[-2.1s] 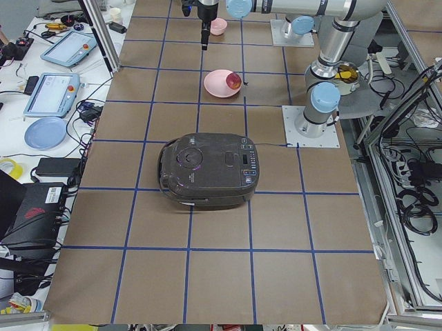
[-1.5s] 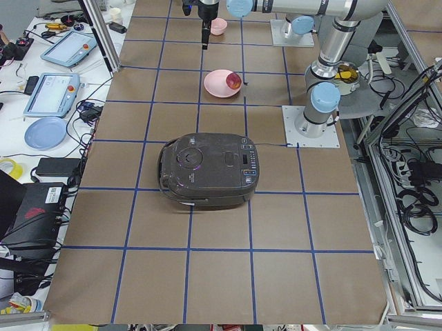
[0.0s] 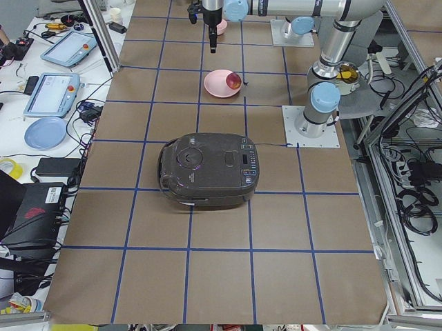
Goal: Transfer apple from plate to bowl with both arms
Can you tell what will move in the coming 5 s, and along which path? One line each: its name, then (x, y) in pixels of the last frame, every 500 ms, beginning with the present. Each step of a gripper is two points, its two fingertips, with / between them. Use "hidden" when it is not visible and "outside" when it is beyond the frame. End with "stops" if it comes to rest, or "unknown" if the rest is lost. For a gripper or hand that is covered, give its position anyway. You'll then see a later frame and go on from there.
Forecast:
red apple: (233, 81) (233, 81) (233, 81) (233, 81) (233, 81) (233, 80) (232, 79) (231, 78) (228, 76) (223, 66) (217, 55)
small pink bowl: (218, 26) (218, 26) (218, 26) (218, 26) (218, 26) (218, 27) (217, 30) (216, 36) (215, 41) (215, 45) (216, 48)
right gripper: (213, 53)/(213, 49) (227, 63)/(228, 59) (240, 73)/(242, 68) (239, 78)/(241, 72) (237, 82)/(240, 76) (236, 83)/(238, 77) (235, 83)/(236, 77) (233, 81)/(234, 75) (231, 80)/(232, 74) (225, 69)/(226, 63) (220, 59)/(220, 52)
left gripper: outside outside outside outside (214, 22)/(213, 19) (215, 23)/(214, 21) (216, 27)/(215, 25) (216, 33)/(215, 31) (216, 39)/(215, 37) stops

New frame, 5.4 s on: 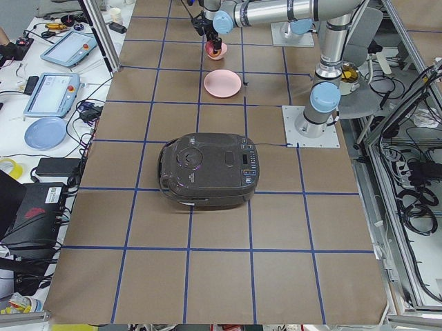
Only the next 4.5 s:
right gripper: (216, 52)/(216, 45) (218, 48)/(216, 42) (219, 44)/(216, 39) (220, 46)/(216, 41) (221, 48)/(217, 43) (220, 47)/(217, 42) (217, 45)/(216, 40) (215, 44)/(214, 39) (211, 47)/(211, 43) (207, 51)/(208, 46)

